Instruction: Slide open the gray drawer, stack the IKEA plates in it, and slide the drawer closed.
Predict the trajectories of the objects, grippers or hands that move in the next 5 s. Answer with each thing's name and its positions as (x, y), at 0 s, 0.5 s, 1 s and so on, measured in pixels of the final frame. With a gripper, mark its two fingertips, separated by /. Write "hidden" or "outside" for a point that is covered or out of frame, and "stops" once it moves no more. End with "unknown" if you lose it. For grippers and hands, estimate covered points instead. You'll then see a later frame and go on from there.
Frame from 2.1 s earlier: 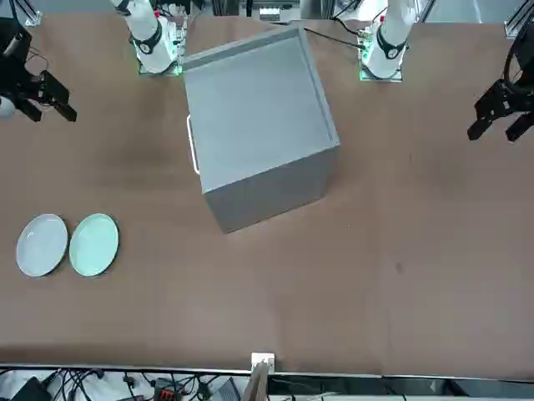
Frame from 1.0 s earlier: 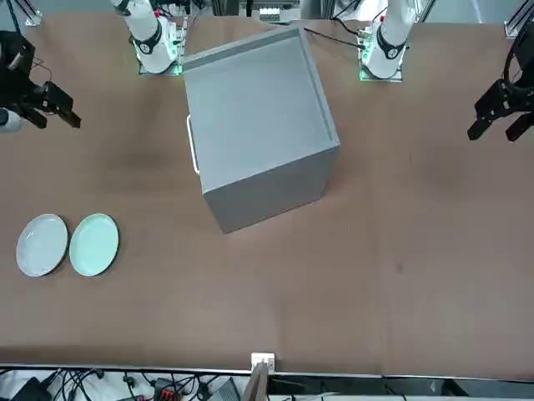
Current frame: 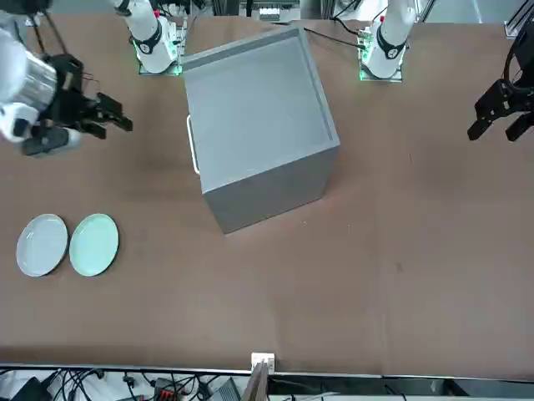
gray drawer with wooden interior: (246, 136) (246, 136) (246, 136) (246, 136) (246, 136) (246, 136) (246, 136) (246, 136) (246, 136) (231, 141) (214, 147)
left gripper: (131, 128)/(105, 136) (164, 136)/(140, 146) (182, 141)/(160, 154) (186, 143)/(166, 158) (191, 145)/(172, 162) (195, 147)/(178, 164) (196, 148)/(182, 165) (197, 150)/(183, 166) (197, 150)/(184, 168) (183, 152)/(171, 173) (164, 155)/(154, 178)

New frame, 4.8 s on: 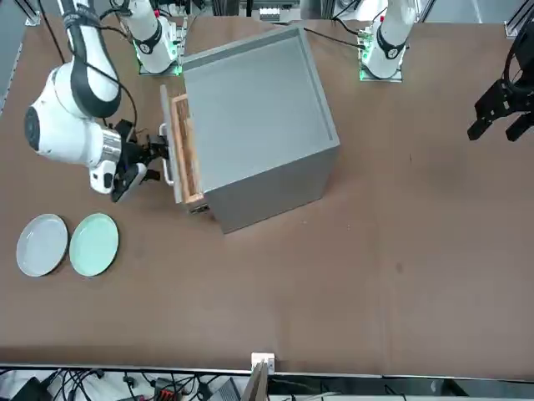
gray drawer with wooden interior: (219, 145) (208, 149) (193, 154) (183, 157) (178, 159) stops
left gripper: (170, 154)/(160, 176) (158, 155)/(148, 179) (141, 156)/(132, 181) (130, 157)/(122, 183) (121, 159)/(112, 184) (88, 175)/(71, 195) (84, 205)/(65, 206) (84, 216)/(69, 217) (84, 224)/(72, 225) (86, 228)/(73, 230) (88, 232)/(75, 235)

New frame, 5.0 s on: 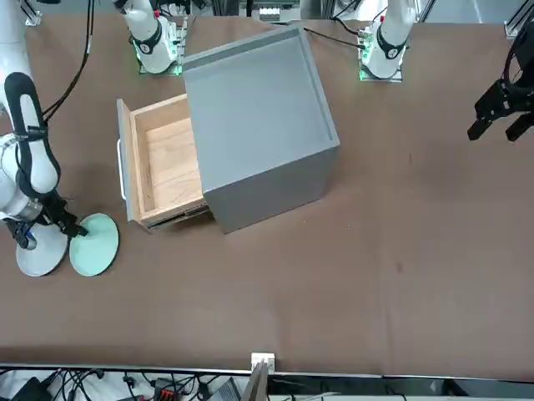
mint green plate: (93, 245) (93, 245) (93, 246) (87, 248) (65, 228) (54, 184) (84, 156) (126, 142) (152, 141) (165, 150) (178, 159)
left gripper: (88, 232)/(75, 235) (88, 232)/(76, 235) (85, 232)/(79, 233) (74, 231)/(70, 233) (50, 212)/(47, 214) (37, 171)/(33, 174) (64, 149)/(60, 151) (102, 139)/(99, 142) (128, 136)/(124, 139) (141, 138)/(135, 140) (154, 140)/(145, 140)

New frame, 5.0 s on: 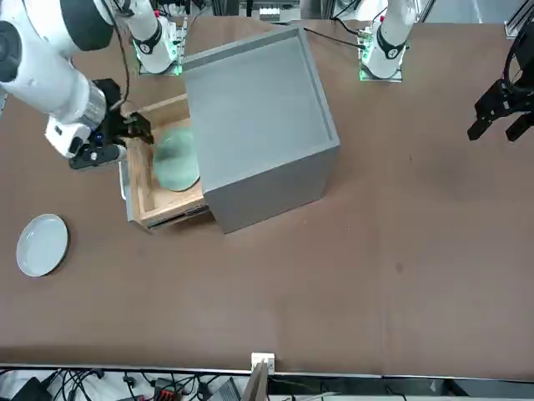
left gripper: (154, 140)/(145, 140) (106, 167)/(98, 167) (58, 193)/(52, 194) (31, 213)/(23, 215) (30, 223)/(17, 226) (34, 228)/(20, 231) (39, 231)/(25, 234) (40, 231)/(28, 233) (38, 228)/(32, 230) (36, 229)/(33, 231) (27, 220)/(23, 222)

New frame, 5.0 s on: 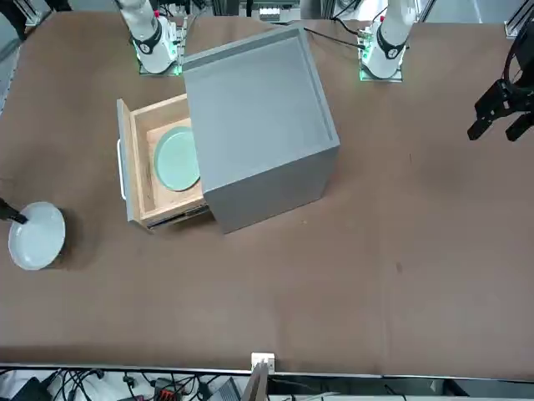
pale blue-white plate: (37, 236) (20, 211) (51, 181) (82, 151) (116, 137) (143, 139) (158, 145) (173, 153) (180, 166) stops
left gripper: (27, 220)/(23, 222) (12, 203)/(8, 206) (37, 179)/(33, 182) (62, 155)/(58, 158) (93, 143)/(89, 147) (119, 145)/(116, 149) (135, 150)/(132, 153) (151, 156)/(148, 160) (162, 158)/(145, 166) (157, 161)/(130, 171) (140, 166)/(111, 175)

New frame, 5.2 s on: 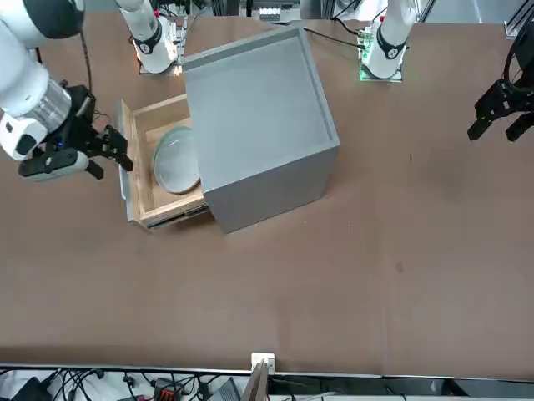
gray drawer with wooden interior: (178, 159) (178, 159) (178, 159) (178, 159) (178, 159) (178, 159) (183, 157) (193, 154) (211, 148) (228, 143) (239, 139)
mint green plate: (179, 159) (179, 159) (179, 159) (179, 159) (179, 159) (179, 159) (183, 157) (193, 154) (210, 148) hidden hidden
pale blue-white plate: (179, 161) (179, 160) (179, 160) (179, 160) (179, 160) (179, 160) (184, 158) (193, 155) (210, 149) hidden hidden
left gripper: (131, 168)/(101, 176) (111, 182)/(82, 187) (110, 190)/(81, 195) (108, 187)/(80, 195) (111, 186)/(90, 195) (117, 186)/(108, 191) (126, 184)/(122, 187) (137, 183)/(133, 186) (156, 178)/(153, 181) (173, 171)/(170, 174) (185, 165)/(182, 169)

